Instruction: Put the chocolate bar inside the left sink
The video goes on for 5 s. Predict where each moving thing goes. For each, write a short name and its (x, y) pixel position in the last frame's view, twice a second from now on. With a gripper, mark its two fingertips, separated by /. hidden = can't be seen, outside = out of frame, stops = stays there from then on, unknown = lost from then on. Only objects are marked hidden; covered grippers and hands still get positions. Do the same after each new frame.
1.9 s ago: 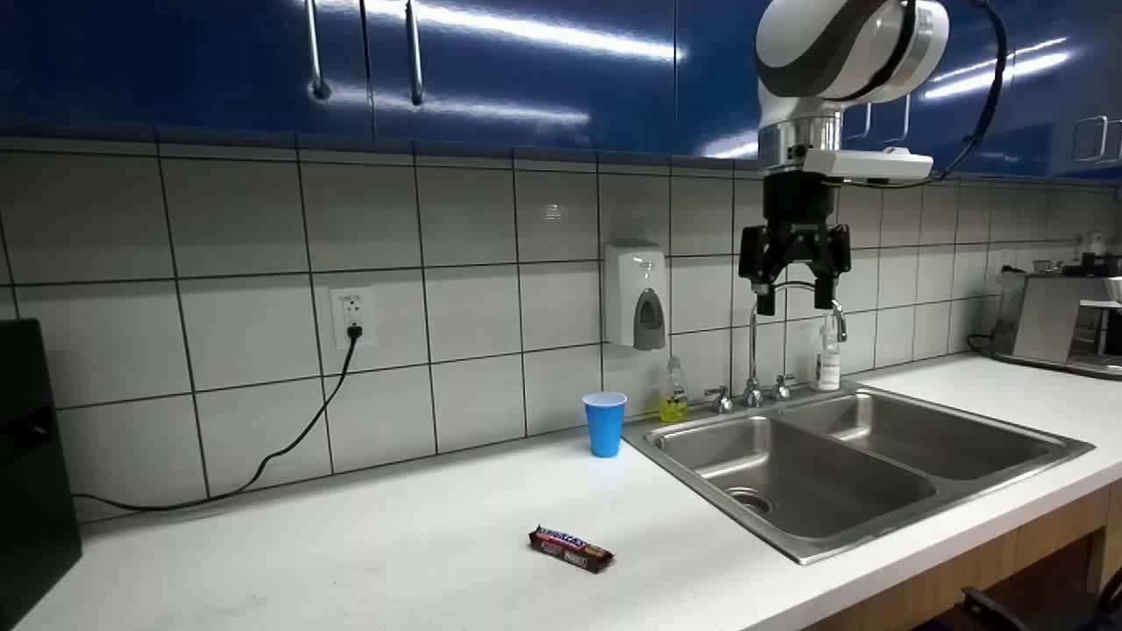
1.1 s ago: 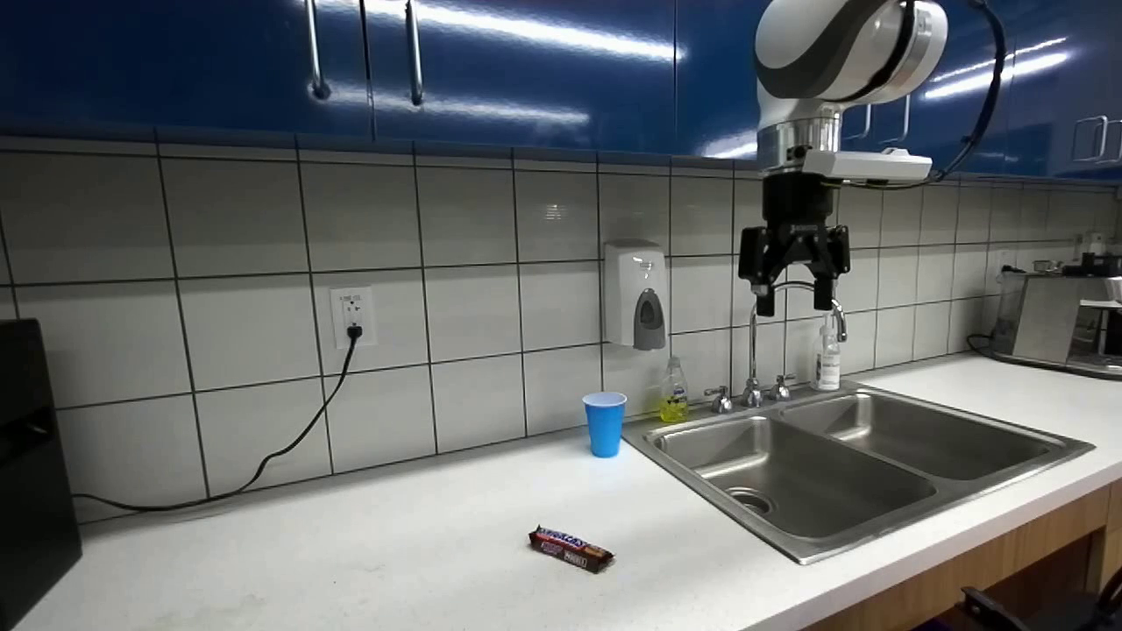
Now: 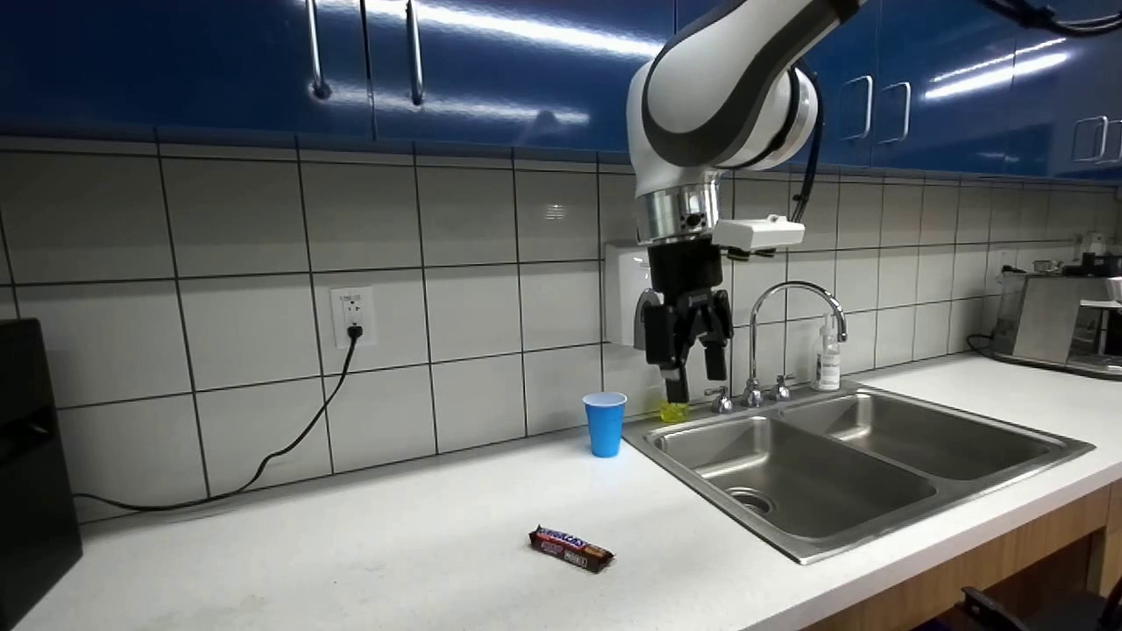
gripper: (712, 380)/(681, 401) (685, 430)/(658, 456) (660, 470)/(635, 500) (624, 499)/(599, 530) (598, 512)/(571, 541) (586, 516)/(558, 543) (582, 520)/(554, 546) (584, 527)/(555, 553) stops

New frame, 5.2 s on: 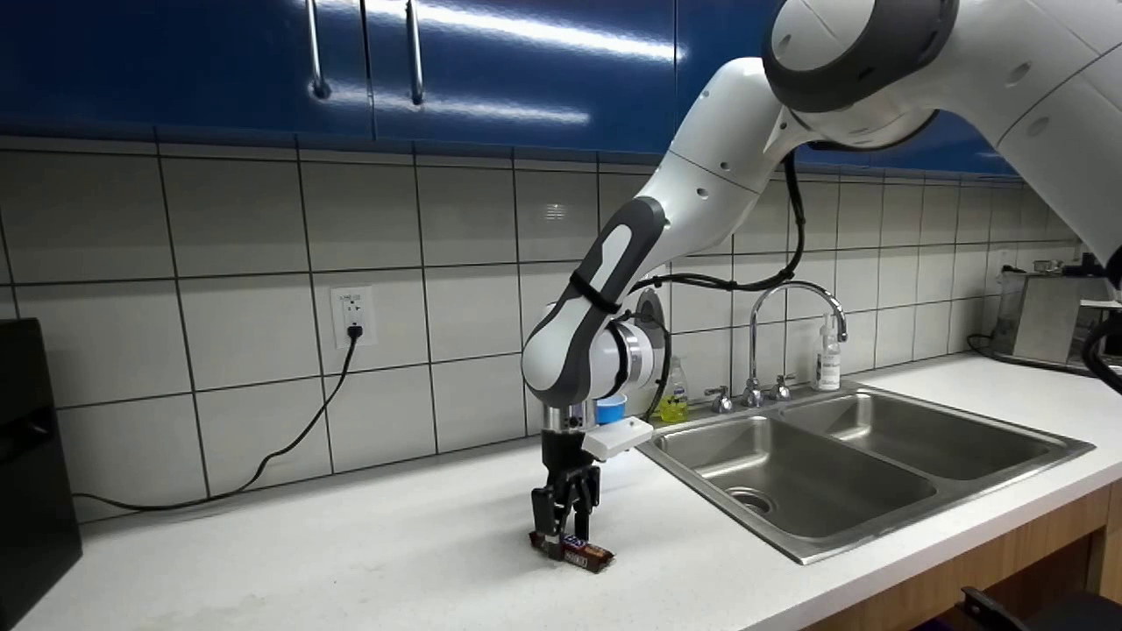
brown Snickers chocolate bar: (572, 549) (572, 542) (573, 535) (571, 504) (598, 475) (655, 447) (715, 435) (762, 435) (781, 457) (794, 483) (792, 511)
gripper: (580, 539)/(559, 557) (575, 541)/(569, 546) (570, 532)/(564, 537) (564, 503)/(558, 508) (590, 476)/(584, 480) (657, 444)/(651, 447) (721, 434)/(714, 436) (766, 428)/(758, 430) (791, 445)/(784, 447) (794, 483)/(786, 485) (793, 513)/(785, 515)

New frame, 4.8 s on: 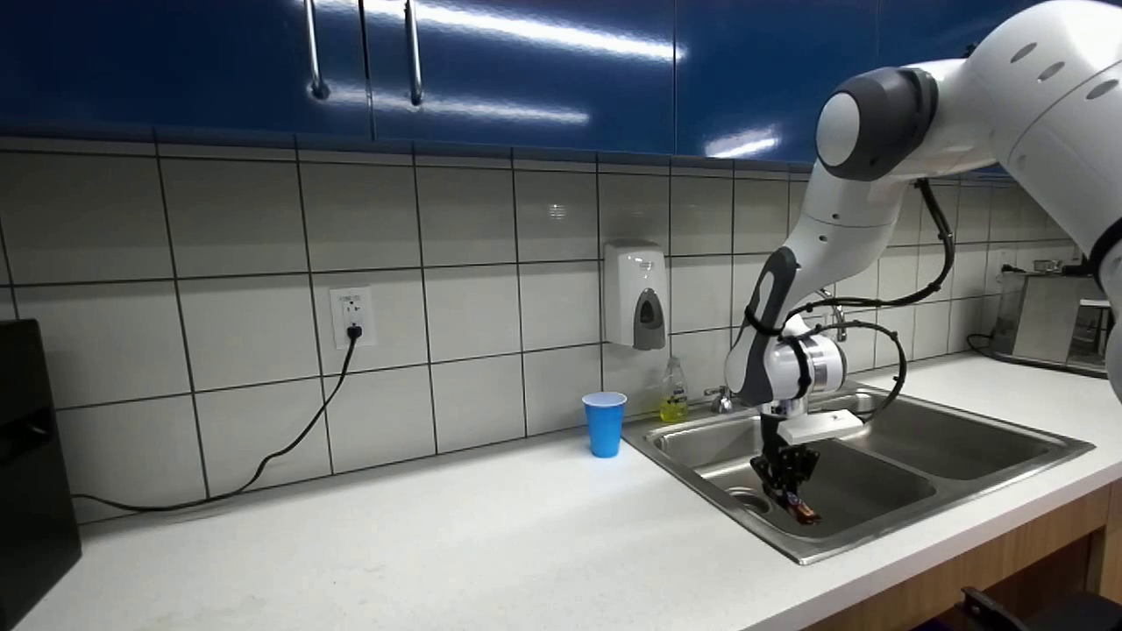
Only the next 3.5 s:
brown Snickers chocolate bar: (792, 503) (791, 523) (788, 528) stops
gripper: (792, 503)/(785, 505) (796, 527)/(788, 529) (801, 537)/(787, 542) (804, 523)/(770, 534) (788, 497)/(750, 508) (778, 474)/(740, 484) (774, 451)/(735, 461) (785, 443)/(745, 455)

